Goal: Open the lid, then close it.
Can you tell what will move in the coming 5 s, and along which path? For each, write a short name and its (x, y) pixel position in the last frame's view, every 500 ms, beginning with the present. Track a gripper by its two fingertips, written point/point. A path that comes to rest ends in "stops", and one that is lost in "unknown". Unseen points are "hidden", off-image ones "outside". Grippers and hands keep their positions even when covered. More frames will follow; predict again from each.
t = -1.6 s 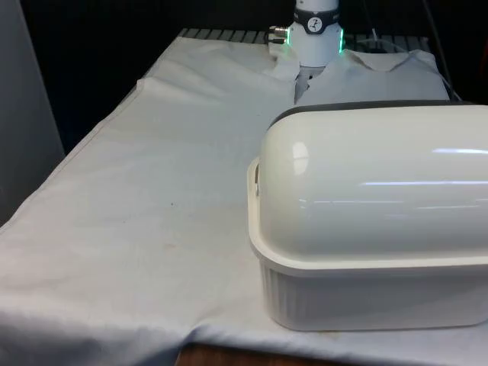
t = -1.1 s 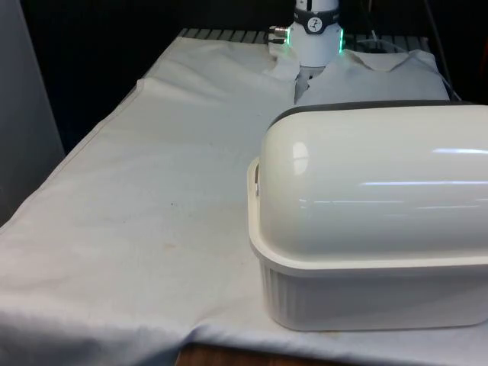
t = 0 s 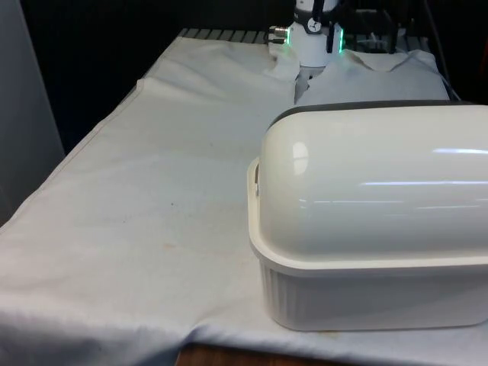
black robot gripper: (329, 52)/(391, 53) (327, 68)/(388, 68) (324, 83)/(385, 84) (322, 99)/(383, 99) (326, 112)/(386, 113) (329, 126)/(390, 126) (317, 128)/(378, 127) (334, 135)/(356, 135) (344, 136)/(351, 136) (349, 137)/(356, 137) (353, 138)/(360, 138)

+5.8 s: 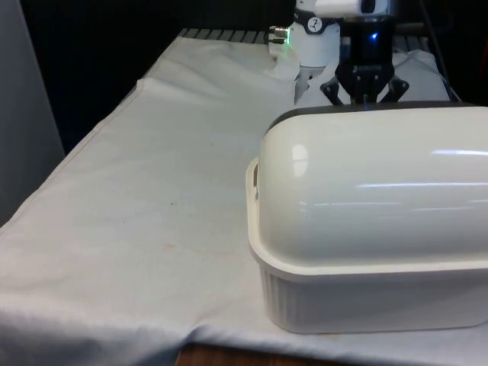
black robot gripper: (361, 140)/(368, 140) (359, 121)/(366, 121) (359, 107)/(367, 107) (364, 99)/(371, 99) (368, 93)/(377, 93) (375, 87)/(384, 87) outside outside outside outside outside

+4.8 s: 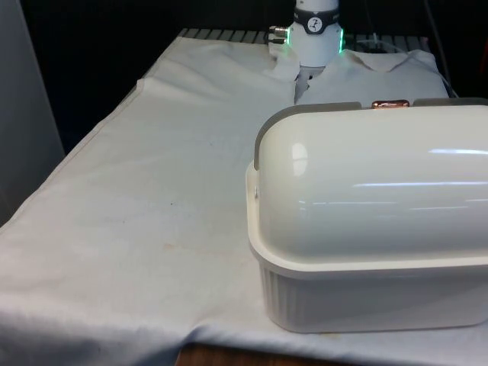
black robot gripper: outside outside outside (413, 41)/(433, 41) (417, 54)/(425, 54) (411, 81)/(420, 80) (407, 97)/(416, 97) (404, 104)/(413, 103) (401, 104)/(410, 104) (397, 102)/(405, 102) (392, 100)/(401, 100)

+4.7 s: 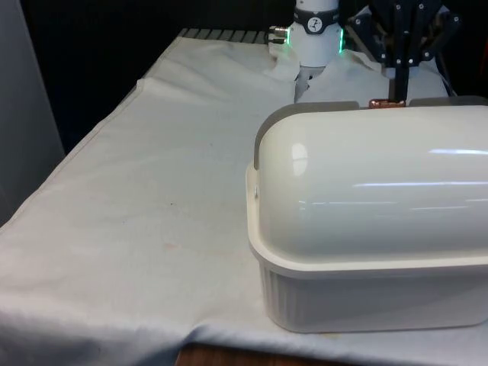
black robot gripper: (395, 101)/(403, 101) (390, 99)/(399, 99) (386, 97)/(394, 97) (384, 97)/(392, 96) (382, 108)/(390, 107) (387, 121)/(395, 121) (391, 131)/(398, 131) (390, 117)/(397, 116) (389, 102)/(395, 101) (391, 91)/(397, 90) (385, 84)/(407, 82)

